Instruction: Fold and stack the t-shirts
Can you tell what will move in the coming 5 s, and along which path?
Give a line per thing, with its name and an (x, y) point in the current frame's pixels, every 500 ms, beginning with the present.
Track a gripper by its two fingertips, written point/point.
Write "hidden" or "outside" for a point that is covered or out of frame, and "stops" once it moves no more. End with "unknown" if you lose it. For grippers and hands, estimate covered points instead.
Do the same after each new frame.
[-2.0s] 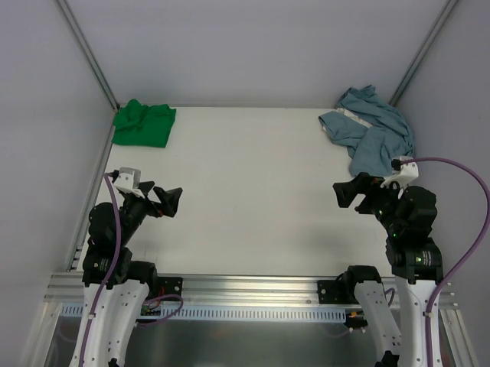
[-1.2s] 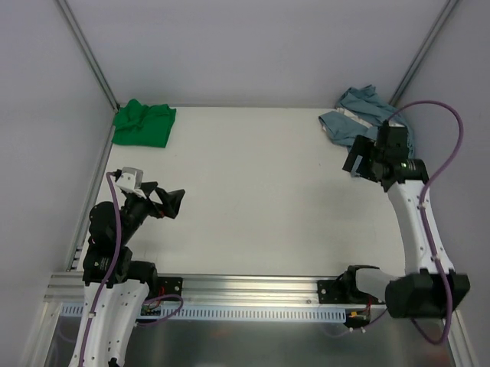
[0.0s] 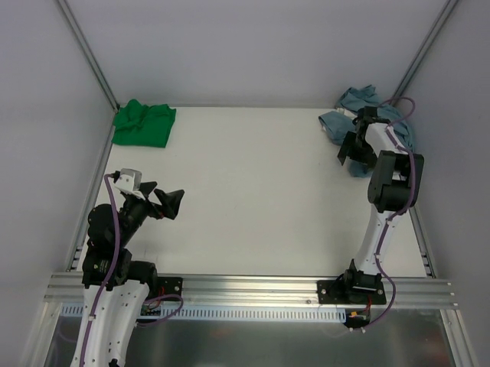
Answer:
blue-gray t-shirt: (372, 131) (372, 131) (363, 123) (335, 127) (310, 160) (301, 173) (298, 179) (296, 185) stops
robot's left gripper: (156, 181)/(182, 189) (155, 180)/(181, 187) (154, 180)/(181, 187) (155, 181)/(182, 187) (162, 182)/(186, 189) (213, 194)/(225, 206) (268, 196)/(283, 215) (296, 201)/(318, 221) (281, 199)/(281, 199) (262, 204)/(277, 206) (260, 209)/(290, 210)
robot's right gripper: (345, 164)/(366, 172) (358, 171)/(358, 171) (360, 118)/(360, 118) (346, 90)/(346, 90) (316, 101)/(316, 101) (304, 119)/(304, 119) (285, 148)/(285, 148) stops

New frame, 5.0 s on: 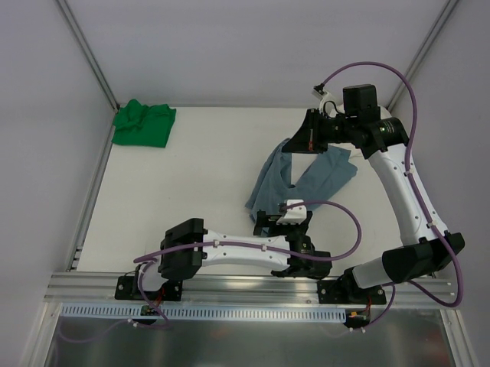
blue-gray t-shirt: (295, 187) (295, 187) (295, 187) (295, 187) (291, 192) (264, 223) (264, 209) (266, 204) (263, 201) (256, 202) (265, 201)
robot's left gripper: (260, 210)/(290, 211) (257, 210)/(285, 208) (268, 215)/(295, 222) (267, 197)/(291, 204) (280, 202)/(281, 203) (242, 209)/(243, 209) (185, 175)/(186, 176) (188, 167)/(189, 167) (175, 157)/(177, 157) (173, 160)/(174, 160) (218, 153)/(219, 153)
robot's right gripper: (284, 150)/(284, 150) (284, 150)/(284, 150) (284, 151)/(284, 151) (286, 151)/(286, 151) (290, 150)/(290, 150) (307, 150)/(307, 150) (333, 143)/(333, 143) (335, 146)/(335, 146) (334, 144)/(334, 144) (326, 147)/(326, 147) (332, 143)/(332, 143)

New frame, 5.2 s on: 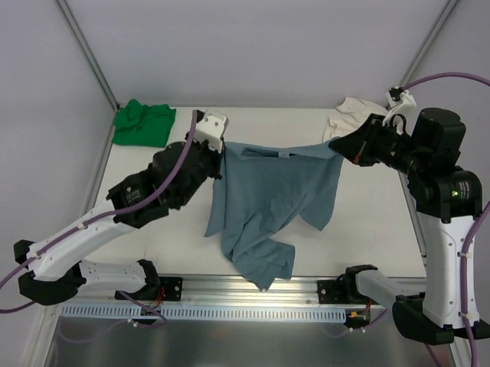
blue-gray t-shirt: (270, 200) (274, 170) (299, 179) (306, 189) (308, 194) (308, 194) (308, 194) (308, 194) (308, 194) (308, 194) (302, 193)
robot's left gripper: (222, 144)/(223, 144) (236, 88)/(237, 89) (292, 121)/(293, 121) (319, 119)/(319, 119) (304, 139)/(323, 153) (220, 166)/(245, 168) (218, 210)/(240, 208) (216, 233)/(237, 232) (225, 240)/(245, 239) (239, 243)/(239, 243) (223, 193)/(224, 193)
robot's right gripper: (333, 143)/(333, 143) (345, 136)/(345, 136) (370, 152)/(370, 152) (387, 164)/(390, 166) (379, 159)/(410, 174) (369, 167)/(400, 180) (371, 170)/(404, 183) (369, 172)/(402, 184) stops

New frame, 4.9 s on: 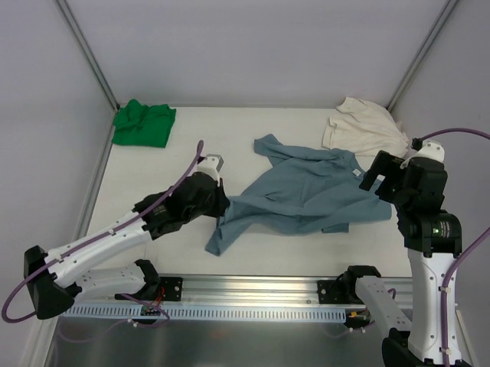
blue-gray t-shirt: (305, 193) (290, 193) (288, 195) (288, 195) (288, 195) (288, 195) (288, 195) (282, 194) (272, 190) (269, 183) (268, 178)
robot's left gripper: (228, 202)/(228, 202) (206, 194)/(207, 194) (183, 212)/(211, 220) (187, 231)/(214, 236) (183, 219)/(210, 225) (196, 220)/(198, 221) (197, 216)/(198, 217) (198, 176)/(199, 177) (190, 162)/(191, 163) (197, 128)/(198, 128) (205, 99)/(220, 104)
robot's right gripper: (368, 174)/(400, 186) (366, 175)/(398, 187) (365, 176)/(396, 187) (363, 175)/(394, 187) (362, 175)/(393, 186) (362, 175)/(393, 186) (362, 175)/(393, 186) (362, 175)/(393, 186) (359, 176)/(390, 187) stops

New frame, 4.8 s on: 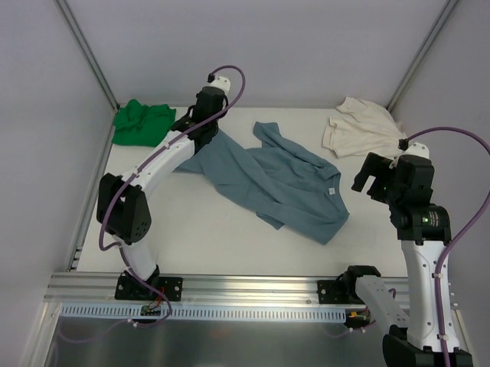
robot's left gripper: (202, 113)/(203, 113) (193, 114)/(216, 123) (161, 125)/(186, 129) (181, 150)/(202, 146) (185, 159)/(205, 154) (185, 158)/(205, 152) (188, 156)/(207, 149) (188, 153)/(207, 146) (189, 143)/(207, 135) (182, 149)/(202, 142) (180, 152)/(199, 146)

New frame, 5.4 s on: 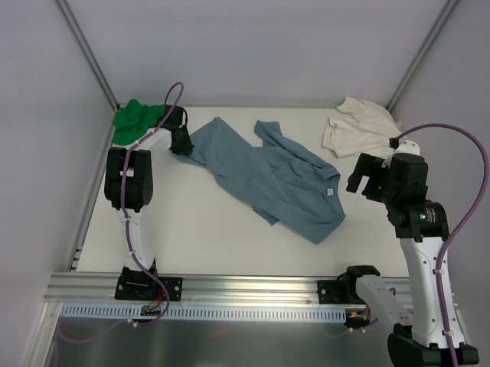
blue-gray t-shirt: (266, 176) (265, 177) (264, 177) (264, 180) (262, 184) (250, 194) (246, 198) (244, 201) (243, 206) (240, 208) (240, 209)
robot's left gripper: (188, 152)/(191, 152) (189, 153)/(189, 152) (179, 132)/(180, 131) (174, 144)/(174, 144) (162, 161)/(163, 161) (155, 194)/(156, 194) (167, 239)/(168, 239) (161, 245)/(162, 245) (171, 245)/(172, 244) (158, 236)/(180, 229) (152, 178)/(174, 161)
robot's right gripper: (351, 178)/(382, 186) (350, 179)/(381, 187) (328, 178)/(354, 186) (309, 167)/(331, 176) (310, 171)/(331, 180) (314, 177)/(336, 186) (314, 177)/(336, 186) (314, 176)/(336, 186) (309, 182)/(331, 192) (309, 181)/(330, 191) (312, 178)/(334, 188)

